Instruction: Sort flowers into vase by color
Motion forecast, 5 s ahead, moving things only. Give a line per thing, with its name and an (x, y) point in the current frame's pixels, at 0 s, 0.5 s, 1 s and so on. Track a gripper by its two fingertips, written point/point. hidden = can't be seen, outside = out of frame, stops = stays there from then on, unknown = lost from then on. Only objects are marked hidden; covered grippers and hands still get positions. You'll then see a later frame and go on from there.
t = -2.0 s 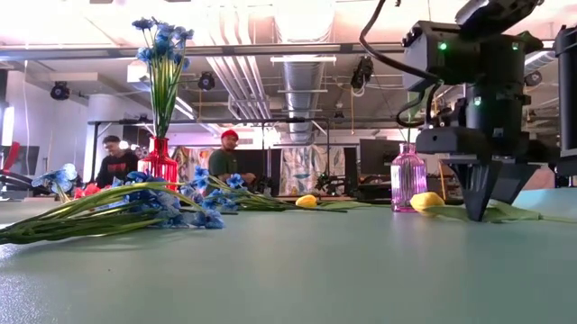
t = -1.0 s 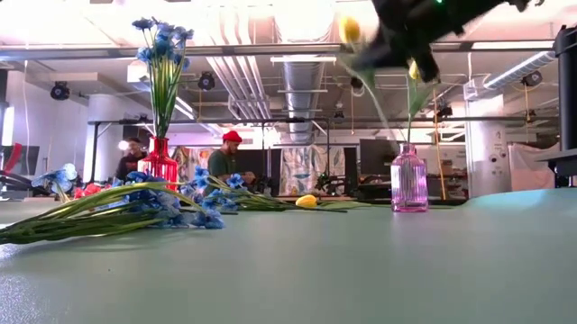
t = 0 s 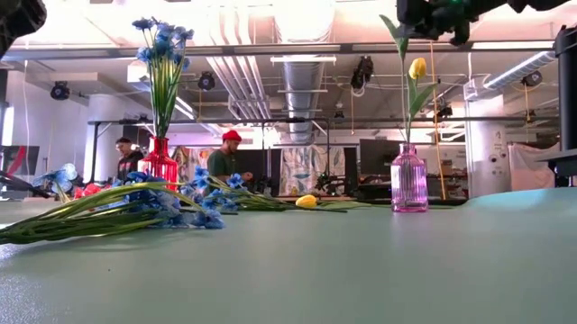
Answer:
yellow tulip: (400, 52) (404, 67) (403, 84) (401, 101) (400, 115) stops
robot's right gripper: (393, 38)/(393, 38) (395, 51)/(395, 51) (402, 69)/(408, 70) (403, 82)/(419, 84) (397, 91)/(414, 99) (397, 104)/(412, 121) (347, 116)/(359, 129) (303, 138)/(315, 143) (283, 171)/(296, 172) (280, 203)/(293, 200) (288, 215)/(292, 214)

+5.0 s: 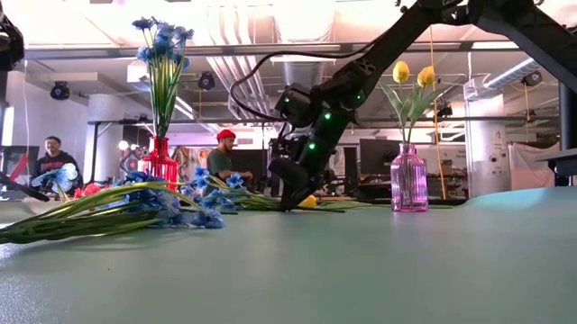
blue flower bunch: (245, 196) (268, 197) (291, 198) (288, 199) (287, 199) (280, 177) (261, 126) (249, 78) (238, 34) (240, 8) (257, 9)
robot's right gripper: (288, 215)/(292, 214) (331, 210)/(331, 210) (340, 213)/(347, 211) (297, 204)/(315, 204) (298, 211)/(311, 210) (299, 197)/(299, 197) (267, 127)/(267, 127) (256, 70)/(256, 70) (232, 50)/(233, 50) outside outside

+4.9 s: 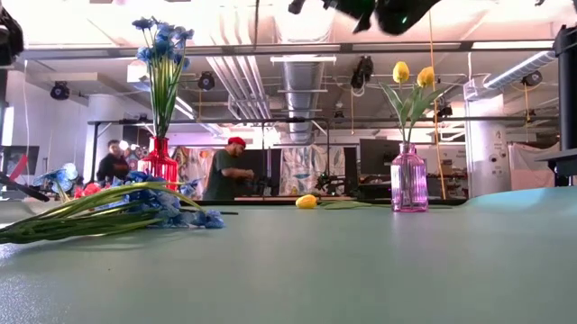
blue flower bunch: (257, 9) hidden hidden hidden hidden hidden hidden hidden (276, 14) (272, 24) (263, 21)
robot's right gripper: outside outside outside outside outside outside outside outside outside (261, 40)/(262, 41) (250, 42)/(250, 43)

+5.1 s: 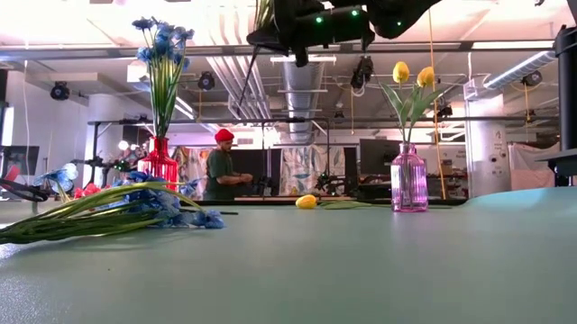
blue flower bunch: (261, 20) (256, 22) (239, 29) (220, 31) (211, 36) (209, 40) (209, 43) (207, 46) (200, 49) (199, 51) (194, 51)
robot's right gripper: (248, 40)/(248, 40) (242, 47)/(243, 47) (220, 49)/(220, 50) (197, 54)/(197, 55) (185, 57)/(185, 58) (185, 63)/(185, 63) (186, 73)/(187, 73) (185, 73)/(185, 74) (179, 75)/(180, 75) (178, 76)/(179, 77) (175, 78)/(179, 81)

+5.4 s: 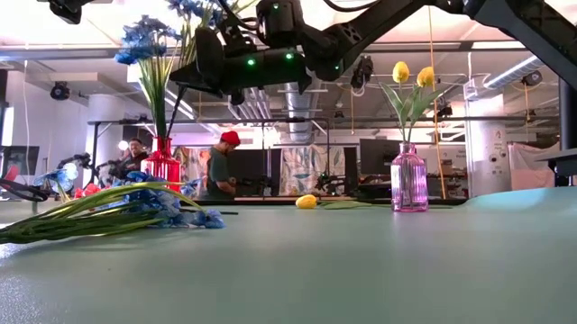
blue flower bunch: (190, 51) (191, 57) (190, 60) (186, 64) (182, 68) (180, 71) (178, 73) (176, 76) (173, 80) stops
robot's right gripper: (172, 74)/(176, 78) (172, 82)/(173, 83) (172, 87)/(172, 87) (173, 83)/(181, 90) (178, 64)/(185, 71) (182, 71)/(182, 72) (177, 87)/(177, 87) (175, 104)/(175, 104) (172, 106)/(178, 109) (187, 102)/(198, 110) (218, 95)/(227, 101)

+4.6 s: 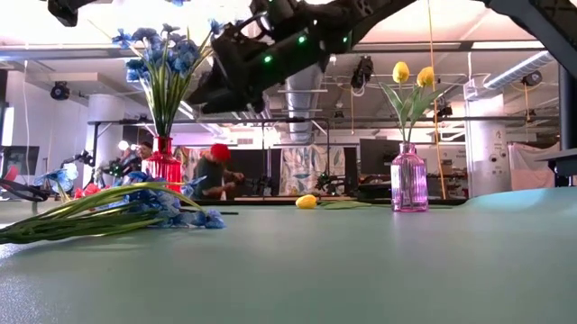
robot's right gripper: (191, 99)/(202, 108) (222, 98)/(230, 103) (252, 127)/(261, 131) (263, 135)/(273, 133) (300, 156)/(307, 151) (296, 130)/(303, 125) (308, 145)/(312, 139) (317, 173)/(319, 168) (323, 189)/(327, 186) (325, 205)/(328, 201) (318, 208)/(320, 207)

